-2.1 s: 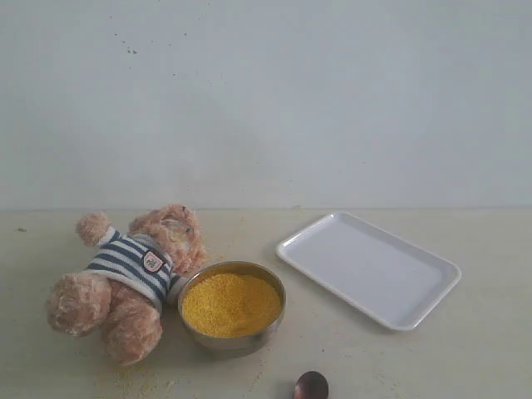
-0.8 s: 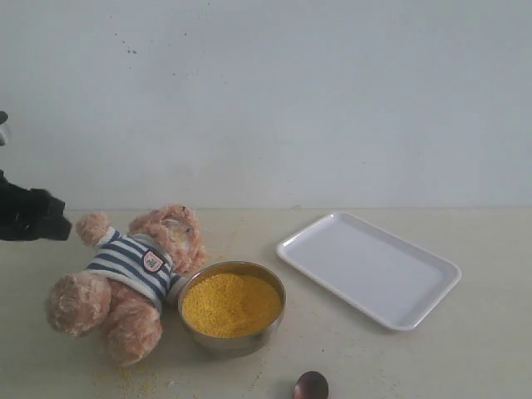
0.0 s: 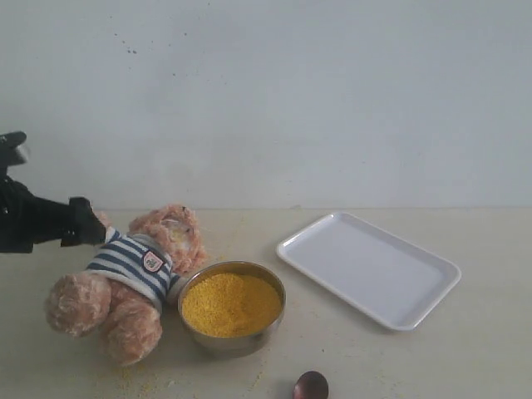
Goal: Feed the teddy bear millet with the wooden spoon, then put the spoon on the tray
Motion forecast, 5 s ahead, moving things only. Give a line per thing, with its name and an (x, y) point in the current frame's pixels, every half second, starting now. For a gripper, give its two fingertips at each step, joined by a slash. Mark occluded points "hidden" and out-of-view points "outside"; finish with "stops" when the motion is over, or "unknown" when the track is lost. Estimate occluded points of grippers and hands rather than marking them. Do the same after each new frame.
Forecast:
teddy bear in striped shirt: (126, 281) (126, 281) (126, 282) (137, 274) (101, 249) (93, 246) (93, 249) (91, 252) (90, 254) stops
robot's left gripper: (34, 247)/(102, 241) (83, 273)/(138, 268) (107, 265)/(156, 258) (138, 265)/(151, 263) (98, 245)/(110, 239) (92, 252)/(103, 240) (88, 252)/(97, 236) (84, 252)/(95, 240) stops

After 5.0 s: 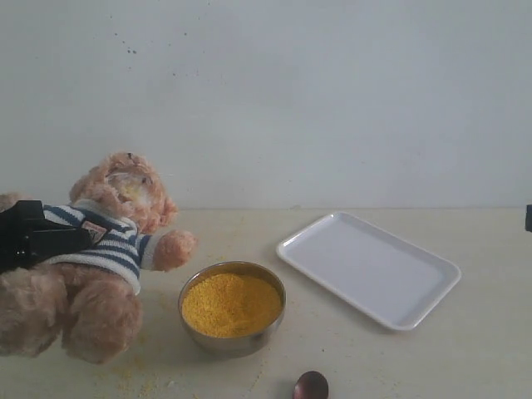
dark wooden spoon: (311, 387) (311, 387) (311, 387) (311, 387) (311, 387) (311, 387) hidden hidden hidden hidden (269, 391)
robot's right gripper: outside (432, 264)/(433, 264) (343, 377)/(357, 364) (260, 372)/(305, 328) (383, 280)/(403, 253) (520, 355)/(520, 355) outside outside outside outside outside

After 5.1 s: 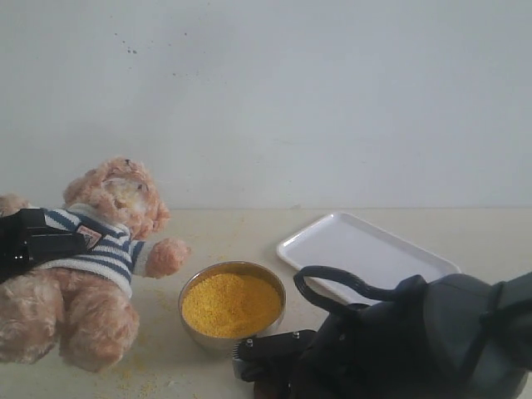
teddy bear in striped shirt: (83, 263) (83, 263) (83, 263) (82, 264) (79, 271) (79, 279) stops
dark wooden spoon: (269, 391) (287, 390) (387, 348) (453, 323) (376, 239) (292, 250) (291, 259) hidden (267, 303) (249, 301) (265, 314)
robot's left gripper: (74, 255)/(87, 245) (74, 255)/(87, 245) (74, 255)/(87, 245) (74, 255)/(87, 245) (66, 258)/(81, 249) (69, 270)/(83, 261) stops
robot's right gripper: outside outside (389, 388)/(400, 379) (464, 376)/(473, 370) (398, 236)/(408, 232) (317, 295)/(323, 285) (315, 259)/(314, 247) (300, 281)/(297, 271) (297, 308)/(294, 297) (271, 305)/(268, 293) (290, 323)/(290, 313)

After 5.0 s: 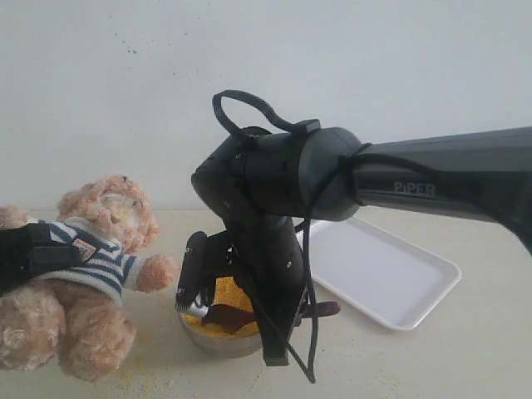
teddy bear in striped shirt: (78, 277) (78, 277) (80, 277) (84, 289) (84, 319) (78, 345) (78, 353) stops
dark wooden spoon: (265, 314) (269, 323) (267, 304) (256, 267) (259, 268) (265, 288) (242, 252) (162, 289) (170, 284) (169, 282) (166, 278)
robot's left gripper: (67, 266)/(81, 258) (67, 266)/(81, 258) (67, 266)/(81, 258) (73, 273)/(87, 265) (83, 314)/(96, 301) (58, 353)/(73, 340) (62, 374)/(75, 355) stops
robot's right gripper: (290, 323)/(290, 313) (295, 334)/(296, 323) (273, 308)/(278, 301) (270, 277)/(277, 273) (265, 277)/(272, 274) (273, 305)/(281, 303) (242, 279)/(250, 275) (181, 311)/(188, 302) (192, 305)/(199, 296) (192, 305)/(197, 294) (195, 293)/(199, 281)

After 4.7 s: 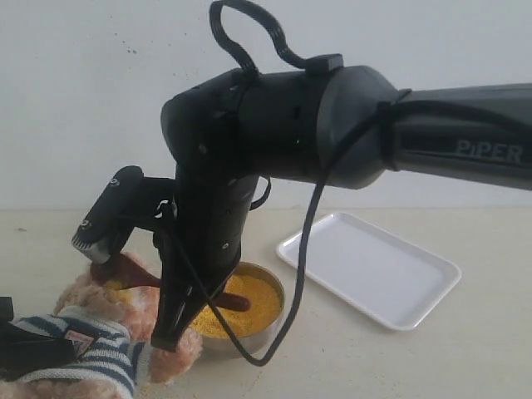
dark wooden spoon: (163, 283) (168, 275) (171, 270) (175, 265) (245, 256) (271, 275) (269, 308) (262, 323) (260, 323) (267, 317) (271, 312)
robot's right gripper: (192, 300)/(196, 289) (197, 290)/(201, 279) (190, 280)/(193, 268) (199, 278)/(202, 266) (261, 262)/(265, 253) (281, 284)/(284, 275) (294, 320)/(297, 310) (279, 342)/(282, 333) (279, 339)/(283, 330) (286, 335)/(291, 327) (286, 330)/(291, 323)

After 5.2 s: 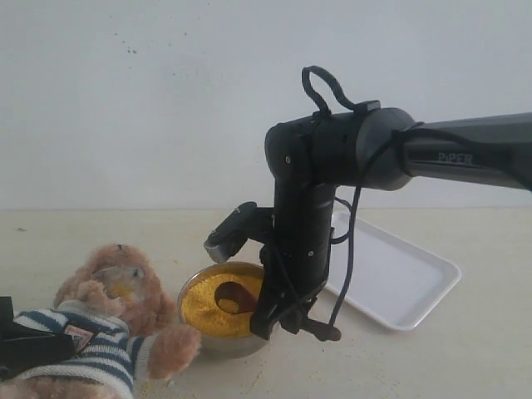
teddy bear in striped shirt: (78, 347) (78, 347) (78, 348) (78, 350) (79, 353) (81, 357) (81, 357) (81, 357) (81, 347) (81, 333) (81, 323)
dark wooden spoon: (272, 311) (281, 313) (280, 299) (276, 275) (234, 254) (163, 299) (161, 287) (169, 284) (212, 259) (265, 228) (307, 204)
robot's left gripper: (62, 366)/(75, 348) (62, 366)/(75, 348) (62, 366)/(75, 348) (62, 368)/(76, 351) (62, 374)/(76, 357) (63, 377)/(77, 360) (63, 378)/(77, 361) (63, 378)/(77, 361) (63, 378)/(77, 361) (63, 360)/(76, 342) (57, 318)/(70, 302)
robot's right gripper: (288, 329)/(293, 321) (297, 332)/(302, 324) (298, 320)/(304, 313) (290, 301)/(296, 297) (250, 264)/(258, 262) (184, 337)/(192, 329) (199, 316)/(205, 307) (199, 302)/(203, 290) (217, 293)/(220, 281) (252, 234)/(259, 225) (317, 227)/(325, 223)

